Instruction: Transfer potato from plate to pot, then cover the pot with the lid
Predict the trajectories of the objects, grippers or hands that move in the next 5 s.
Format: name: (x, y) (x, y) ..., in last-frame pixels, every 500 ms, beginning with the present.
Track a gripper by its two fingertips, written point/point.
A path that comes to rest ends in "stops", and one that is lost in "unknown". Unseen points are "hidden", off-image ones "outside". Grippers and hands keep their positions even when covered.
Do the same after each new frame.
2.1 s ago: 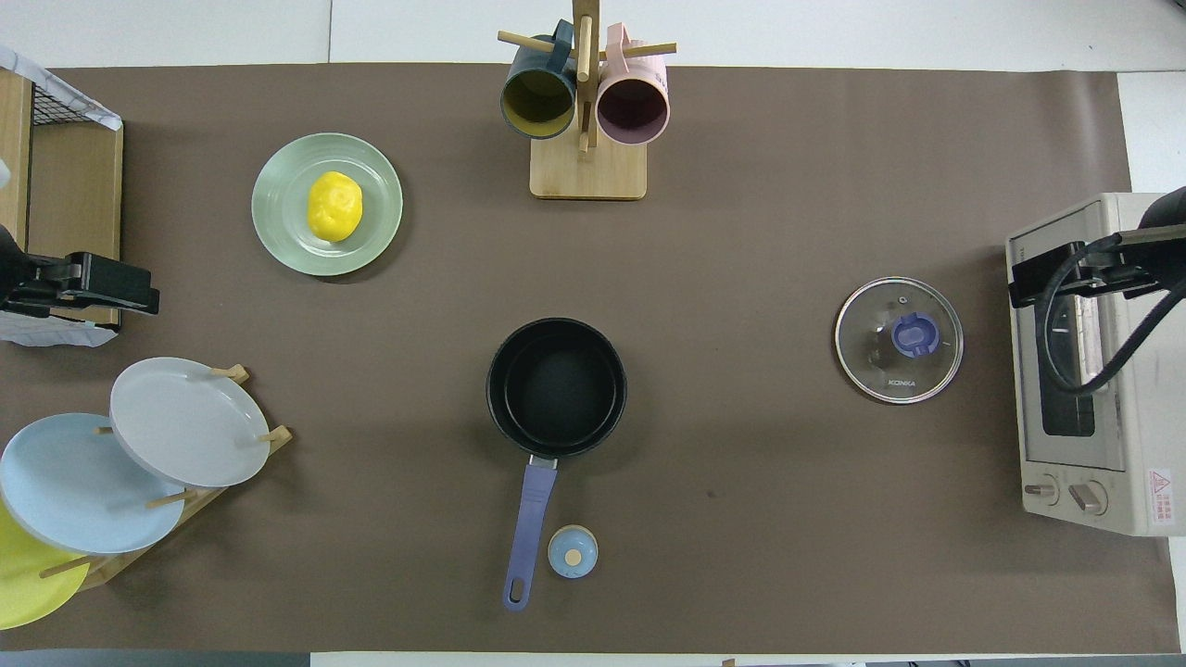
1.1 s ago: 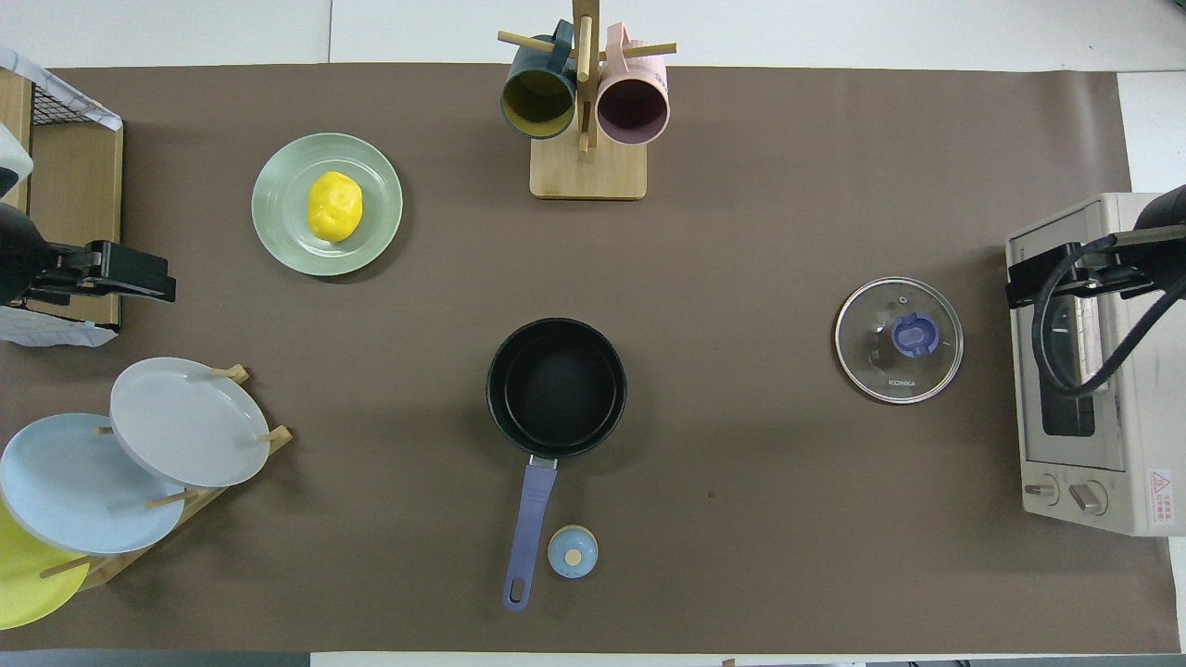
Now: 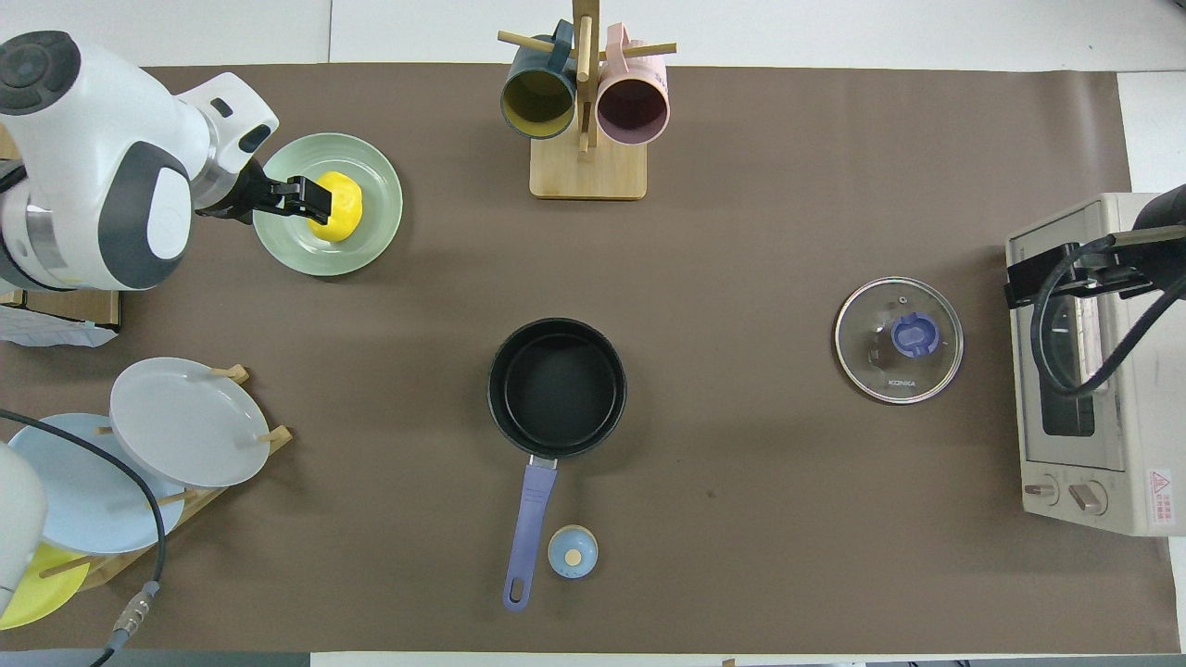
yellow potato: (334, 206) (334, 206) (333, 206) (329, 207) (309, 201) (387, 267) (527, 371) (556, 398) stops
robot's left gripper: (347, 211)/(281, 209) (352, 197)/(286, 192) (357, 196)/(292, 190) (351, 203)/(307, 199) (331, 191)/(284, 191) (437, 272)/(381, 281) (561, 362)/(510, 367) (577, 380)/(530, 384) (587, 388)/(541, 391) (583, 392)/(538, 395) (581, 396)/(536, 398)
robot's right gripper: (1119, 286)/(1014, 295) (1119, 286)/(1014, 295) (1118, 286)/(1013, 295) (1099, 277)/(995, 289) (1036, 257)/(940, 272) (972, 251)/(887, 268) (950, 278)/(880, 297) (936, 304)/(869, 323) (946, 310)/(878, 327) (953, 318)/(887, 333) (945, 329)/(880, 344)

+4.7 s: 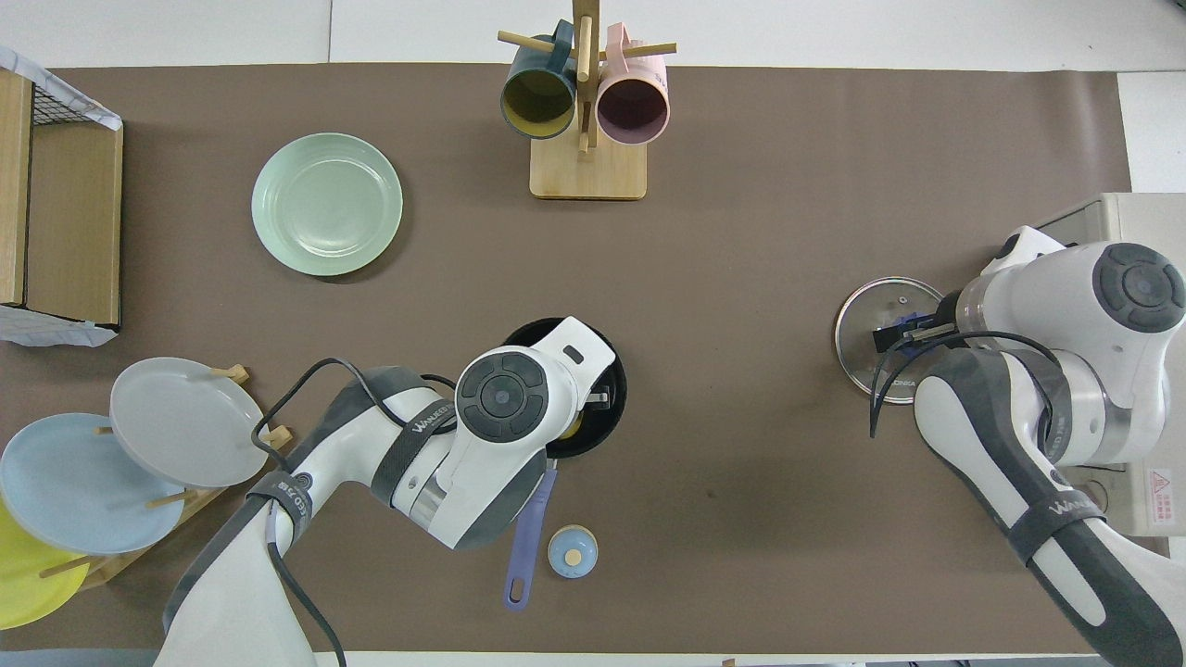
glass lid with blue knob: (899, 339) (899, 339) (899, 339) (899, 337) (885, 330) (784, 341) (621, 383) (562, 387) stops
robot's left gripper: (581, 394)/(537, 397) (584, 396)/(533, 398) (591, 394)/(525, 396) (548, 364)/(474, 368) (381, 289)/(294, 295) (194, 290)/(98, 289) (150, 313)/(42, 311) (155, 307)/(50, 306) (152, 294)/(49, 295) stops
robot's right gripper: (951, 323)/(884, 338) (944, 330)/(879, 345) (947, 330)/(884, 344) (937, 330)/(890, 340) (937, 310)/(889, 322) (804, 326)/(747, 333) (650, 378)/(592, 377) (574, 394)/(520, 394) (572, 388)/(520, 387) stops

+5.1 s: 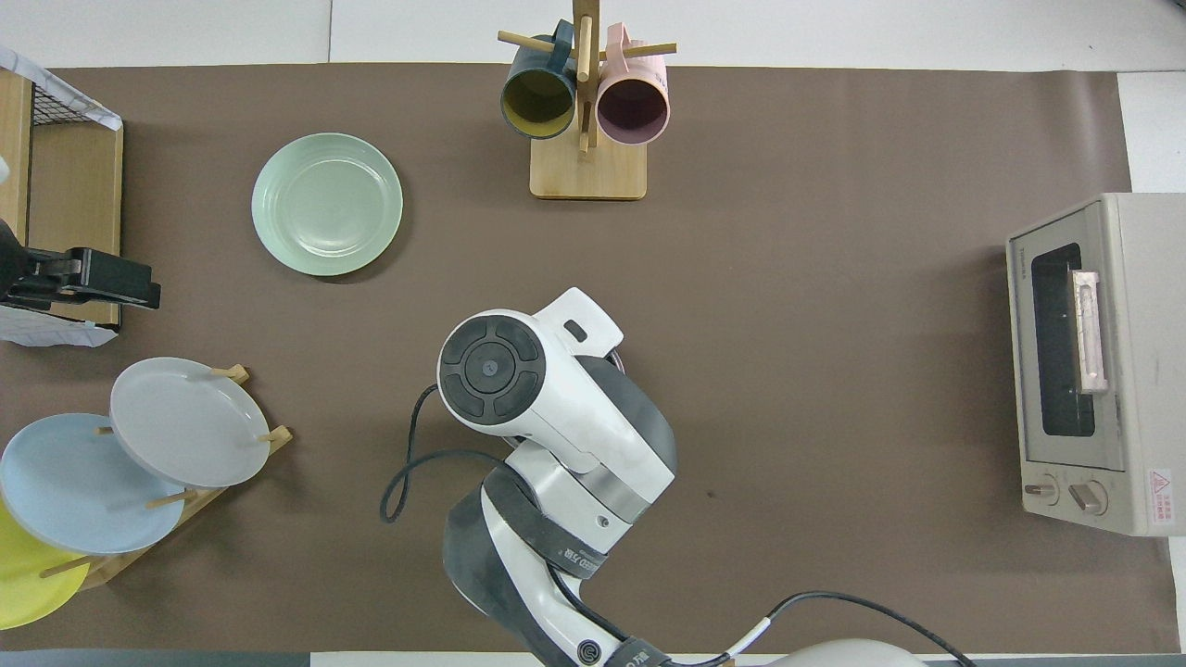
robot's right gripper: (580, 386)/(529, 386) (581, 385)/(526, 385) (623, 351)/(543, 348) (781, 281)/(689, 279) (1004, 264)/(900, 266) (1079, 284)/(969, 292) (1130, 320)/(1024, 331) (1137, 320)/(1032, 334) (1154, 326)/(1048, 339) (1159, 328)/(1053, 341) (1145, 325)/(1041, 338)

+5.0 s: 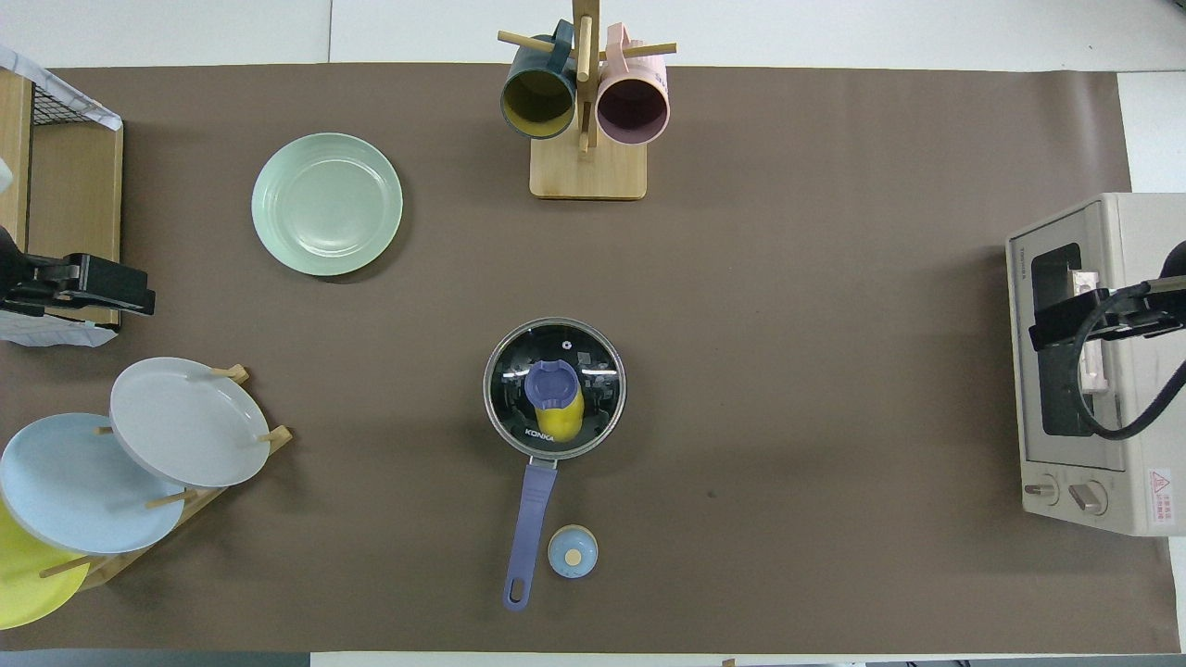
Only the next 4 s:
robot's right gripper: (1144, 325)/(1041, 338) (1136, 314)/(1033, 327) (1131, 309)/(1028, 323) (1120, 308)/(1017, 324) (1119, 308)/(1017, 324) (1118, 308)/(1015, 324) stops

